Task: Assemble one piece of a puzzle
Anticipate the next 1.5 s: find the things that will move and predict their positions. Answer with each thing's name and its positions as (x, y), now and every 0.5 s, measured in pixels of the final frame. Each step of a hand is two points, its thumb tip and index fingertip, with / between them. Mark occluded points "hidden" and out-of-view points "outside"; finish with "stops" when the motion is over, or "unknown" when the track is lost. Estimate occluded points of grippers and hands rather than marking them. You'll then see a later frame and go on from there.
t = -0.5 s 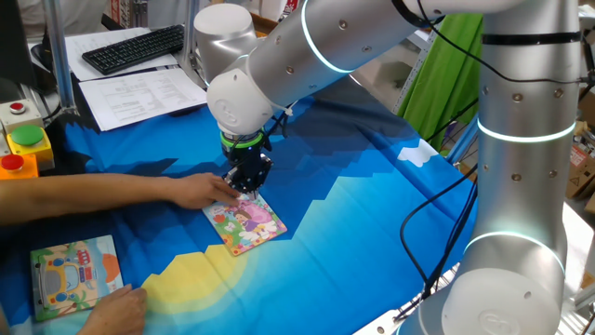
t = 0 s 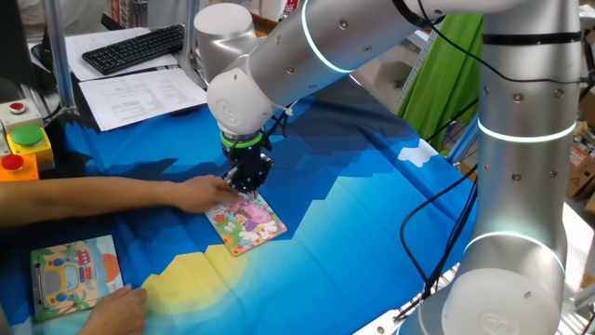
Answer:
hand on the right: (237, 199)/(239, 193) (224, 202)/(233, 193) (87, 249)/(95, 246) (91, 237)/(99, 237)

